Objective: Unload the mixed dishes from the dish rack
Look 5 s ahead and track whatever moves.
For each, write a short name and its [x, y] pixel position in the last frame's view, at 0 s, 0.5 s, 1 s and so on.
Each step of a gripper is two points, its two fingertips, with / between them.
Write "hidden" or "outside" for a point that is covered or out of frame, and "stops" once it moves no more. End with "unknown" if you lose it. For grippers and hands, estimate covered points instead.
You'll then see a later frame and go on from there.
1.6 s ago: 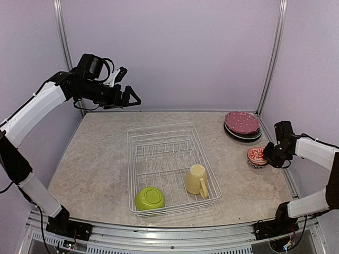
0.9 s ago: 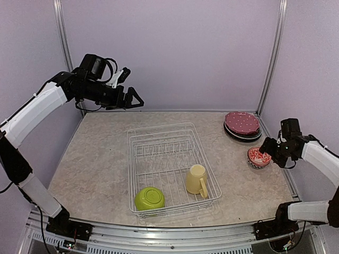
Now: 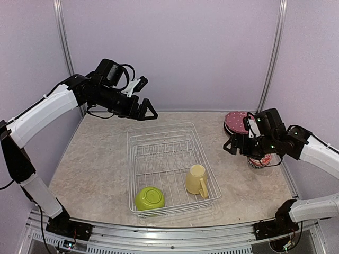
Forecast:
yellow mug: [197, 180] [197, 182] [197, 184] [197, 184] [197, 183] [197, 185] [195, 182] [184, 175] [174, 175] [175, 179] [173, 176]
robot's left gripper: [140, 115]/[157, 117] [139, 115]/[156, 117] [140, 115]/[156, 117] [140, 117]/[156, 120] [141, 117]/[157, 120] [142, 118]/[158, 121] [142, 119]/[159, 122] [142, 119]/[159, 122] [144, 121]/[160, 124] [147, 125]/[164, 127] [146, 123]/[163, 125]
robot's right gripper: [224, 147]/[241, 151] [183, 170]/[204, 165] [183, 180]/[206, 173] [185, 185]/[209, 177] [188, 189]/[212, 181] [193, 191]/[214, 184] [194, 191]/[207, 186] [185, 178]/[190, 175] [179, 168]/[198, 161] [176, 165]/[194, 165] [168, 176]/[180, 177]

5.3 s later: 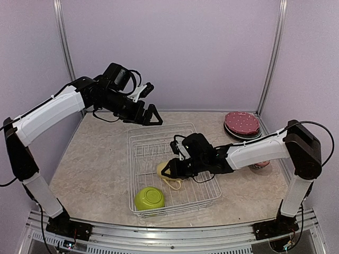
yellow mug: [170, 173] [171, 172] [177, 164] [207, 139] [240, 144] [235, 146] [237, 146] stops
robot's left gripper: [145, 121]/[162, 123] [141, 118]/[159, 121] [136, 114]/[154, 118] [131, 107]/[150, 111] [131, 107]/[150, 111] [131, 108]/[150, 111] [132, 109]/[151, 112] [132, 109]/[151, 112] [132, 109]/[151, 112] [131, 108]/[150, 111] [130, 107]/[149, 110]
robot's right gripper: [163, 173]/[168, 173] [162, 172]/[165, 172] [165, 168]/[169, 168] [203, 129]/[207, 129] [231, 145]/[234, 145] [227, 149]/[230, 149] [229, 150]/[236, 150] [229, 137]/[241, 137] [200, 142]/[219, 136] [160, 170]/[178, 161] [156, 188]/[169, 181]

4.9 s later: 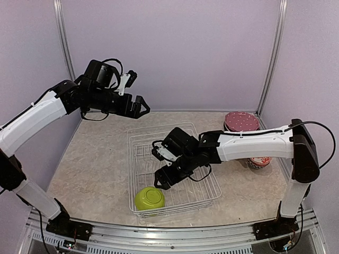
green bowl: [149, 200] [149, 200] [151, 198] [165, 182] [177, 173] [178, 174] [178, 174] [174, 172] [181, 152] [220, 130] [267, 132]
robot's right gripper: [155, 186]/[169, 179] [156, 192]/[169, 185] [159, 193]/[172, 186] [177, 190]/[192, 184] [177, 181]/[194, 175] [179, 171]/[197, 166] [184, 172]/[191, 170] [182, 167]/[182, 167] [190, 149]/[191, 149] [240, 124]/[240, 124] [280, 138]/[280, 139]

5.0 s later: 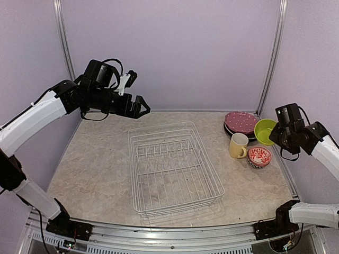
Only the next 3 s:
green bowl: [268, 132] [267, 141] [265, 147] [262, 150] [260, 153] stops
robot's left gripper: [130, 107]/[149, 111] [130, 107]/[149, 111] [130, 107]/[149, 111] [130, 107]/[149, 110] [130, 107]/[149, 111] [130, 107]/[148, 110] [92, 75]/[109, 73]
robot's right gripper: [279, 136]/[280, 137] [280, 149]/[280, 150] [275, 151]/[275, 151] [273, 155]/[273, 155] [272, 155]/[273, 155] [264, 138]/[280, 149] [281, 109]/[299, 112]

